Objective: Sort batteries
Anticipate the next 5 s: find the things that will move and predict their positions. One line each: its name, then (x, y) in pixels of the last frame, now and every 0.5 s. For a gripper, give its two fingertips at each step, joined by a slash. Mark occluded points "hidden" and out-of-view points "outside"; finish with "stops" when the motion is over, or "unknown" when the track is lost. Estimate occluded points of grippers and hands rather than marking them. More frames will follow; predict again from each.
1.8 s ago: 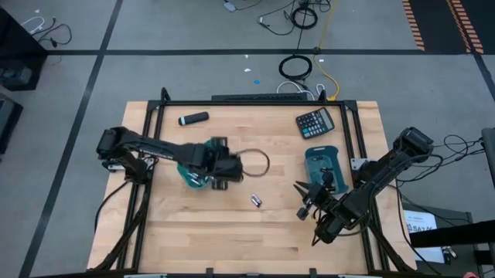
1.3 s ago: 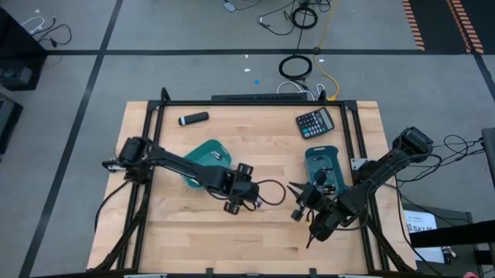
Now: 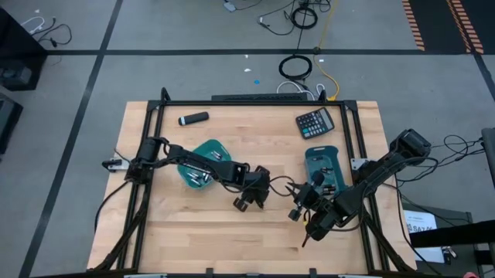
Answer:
silver and black battery: hidden hidden (273, 190) (272, 191) hidden hidden hidden hidden hidden hidden (250, 180)
robot's left gripper: (262, 191)/(258, 197) (268, 190)/(265, 194) (268, 179)/(265, 183) (259, 186)/(257, 191) (244, 184)/(243, 189) (227, 182)/(228, 188) (216, 191)/(217, 197) (210, 191)/(212, 197) (209, 191)/(210, 196) (210, 189)/(211, 195) (216, 195)/(217, 201)
robot's right gripper: (286, 185)/(287, 183) (284, 187)/(285, 185) (282, 196)/(284, 193) (278, 201)/(278, 194) (275, 194)/(274, 187) (272, 192)/(270, 185) (263, 188)/(260, 183) (258, 181)/(255, 176) (257, 176)/(255, 170) (255, 183)/(254, 177) (255, 173)/(257, 166)

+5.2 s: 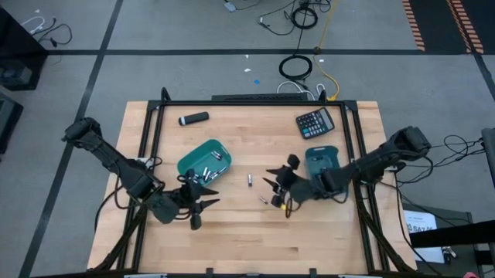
slim silver battery: (264, 200) (264, 200) (264, 200) (264, 200) (264, 200) (264, 200) (264, 200) (264, 200) (263, 200) (250, 188) (228, 166)
robot's left gripper: (219, 194)/(220, 200) (227, 190)/(228, 196) (236, 191)/(236, 197) (237, 187)/(237, 193) (235, 180)/(236, 185) (244, 179)/(244, 184) (245, 177)/(246, 182) (248, 173)/(248, 182) (241, 179)/(241, 188) (227, 185)/(228, 195) (203, 175)/(206, 185)
robot's right gripper: (262, 177)/(265, 170) (269, 177)/(273, 171) (265, 181)/(268, 174) (265, 178)/(268, 172) (262, 185)/(265, 178) (261, 201)/(263, 194) (262, 204)/(265, 196) (263, 202)/(266, 194) (262, 202)/(264, 198) (260, 201)/(260, 200) (232, 173)/(232, 173)

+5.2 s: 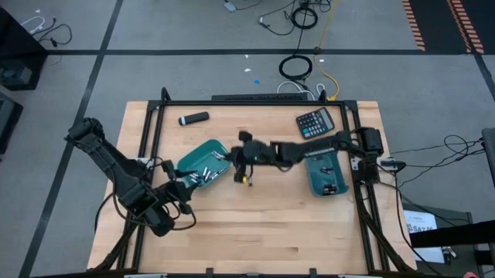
robot's left gripper: (198, 172)/(202, 181) (190, 158)/(195, 166) (195, 167)/(199, 176) (216, 200)/(216, 211) (225, 167)/(228, 178) (235, 171)/(237, 181) (250, 184)/(252, 192) (251, 182)/(256, 187) (248, 179)/(255, 181) (254, 176)/(262, 179) (253, 179)/(260, 182)
robot's right gripper: (225, 158)/(225, 158) (219, 153)/(220, 147) (226, 150)/(227, 143) (253, 140)/(257, 134) (269, 110)/(275, 105) (261, 155)/(265, 149) (268, 163)/(272, 157) (285, 164)/(290, 159) (285, 179)/(289, 174) (302, 153)/(308, 149) (303, 177)/(306, 171)

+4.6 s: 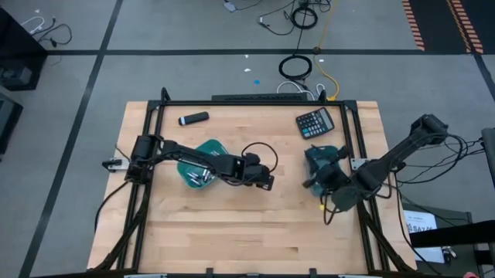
robot's left gripper: (256, 177)/(263, 179) (253, 179)/(261, 182) (252, 179)/(259, 181) (243, 180)/(251, 182) (240, 182)/(247, 186) (242, 184)/(244, 185) (246, 182)/(251, 187) (251, 175)/(256, 181) (252, 179)/(256, 185) (250, 184)/(253, 190) (249, 185)/(250, 190)
robot's right gripper: (305, 150)/(311, 145) (304, 179)/(307, 173) (306, 184)/(309, 178) (306, 184)/(309, 178) (306, 185)/(309, 178) (306, 185)/(309, 178) (306, 196)/(307, 189) (303, 200)/(304, 193) stops

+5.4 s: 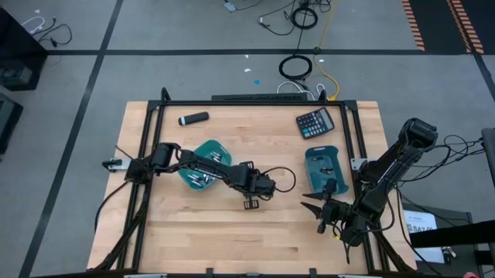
robot's left gripper: (249, 186)/(249, 187) (248, 181)/(248, 182) (237, 172)/(237, 174) (208, 154)/(208, 158) (215, 154)/(218, 161) (239, 162)/(240, 171) (238, 160)/(238, 170) (237, 166)/(236, 176) (213, 162)/(211, 171) (196, 161)/(194, 170) (189, 161)/(186, 169)
robot's right gripper: (301, 202)/(303, 196) (302, 194)/(304, 188) (300, 192)/(303, 186) (301, 196)/(304, 190) (298, 192)/(300, 185) (317, 162)/(319, 156) (319, 150)/(320, 147) (315, 153)/(315, 151) (329, 145)/(329, 145) (348, 144)/(348, 144) (351, 146)/(351, 146)

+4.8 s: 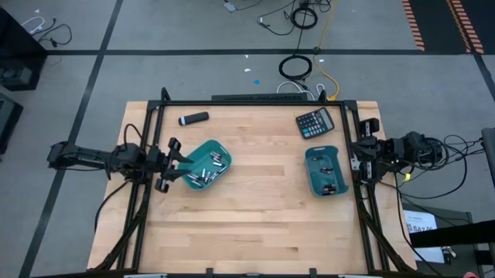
robot's left gripper: (193, 162)/(191, 171) (186, 161)/(184, 170) (186, 148)/(186, 156) stops

